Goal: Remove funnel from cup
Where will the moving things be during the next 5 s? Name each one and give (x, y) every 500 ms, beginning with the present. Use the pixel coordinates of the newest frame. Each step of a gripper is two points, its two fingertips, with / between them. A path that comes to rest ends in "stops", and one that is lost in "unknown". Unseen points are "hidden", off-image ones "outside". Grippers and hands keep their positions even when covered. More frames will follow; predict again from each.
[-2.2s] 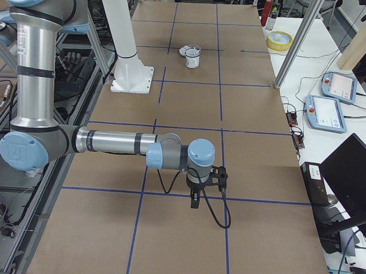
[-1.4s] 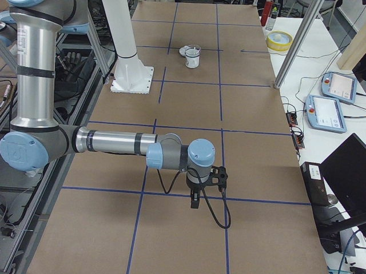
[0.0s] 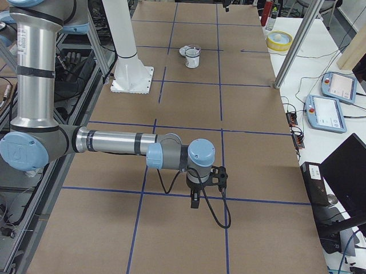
clear glass funnel: (193, 51) (193, 51) (193, 51) (193, 51) (193, 52) (199, 41) (216, 32) (235, 27) (236, 36) (238, 45) (239, 52)
robot's left gripper: (223, 11)/(225, 15) (208, 37)/(211, 43) (191, 54)/(194, 61) (189, 56)/(191, 63) (193, 58)/(193, 58) (199, 47)/(200, 47) (216, 27)/(216, 27) (239, 28)/(240, 28) (246, 38)/(247, 38) (242, 47)/(243, 47) (240, 49)/(242, 49)

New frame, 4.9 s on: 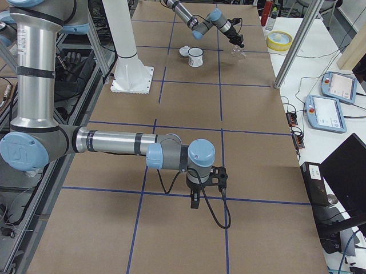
robot's left gripper: (241, 49)/(242, 49) (238, 46)/(243, 45) (223, 30)/(228, 32) (200, 17)/(202, 22) (189, 31)/(190, 37) (191, 42)/(192, 48) (189, 44)/(189, 49) (186, 45)/(186, 51) (185, 47)/(185, 52) stops

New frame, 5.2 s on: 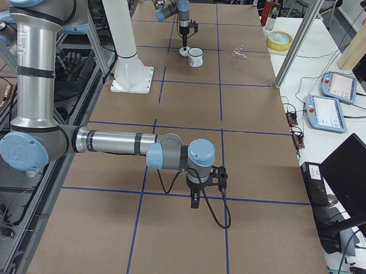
white lid with knob: (185, 51) (185, 51) (185, 51) (185, 50) (185, 46) (190, 46) (196, 46) (197, 47) stops
robot's left gripper: (184, 48)/(184, 52) (185, 48)/(185, 52) (185, 48)/(185, 52) (185, 49)/(185, 51) (183, 43)/(183, 45) (188, 33)/(188, 36) (194, 41)/(195, 44) (196, 45)/(197, 48) stops

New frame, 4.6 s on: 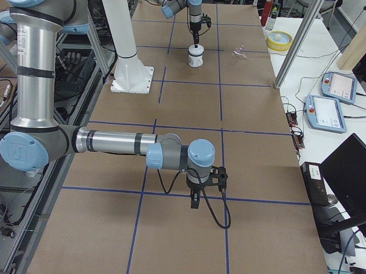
robot's left gripper: (194, 47)/(195, 49) (194, 47)/(195, 50) (194, 48)/(194, 51) (193, 48)/(194, 51) (193, 45)/(194, 51) (201, 30)/(201, 36) (211, 6)/(210, 11) outside outside outside outside

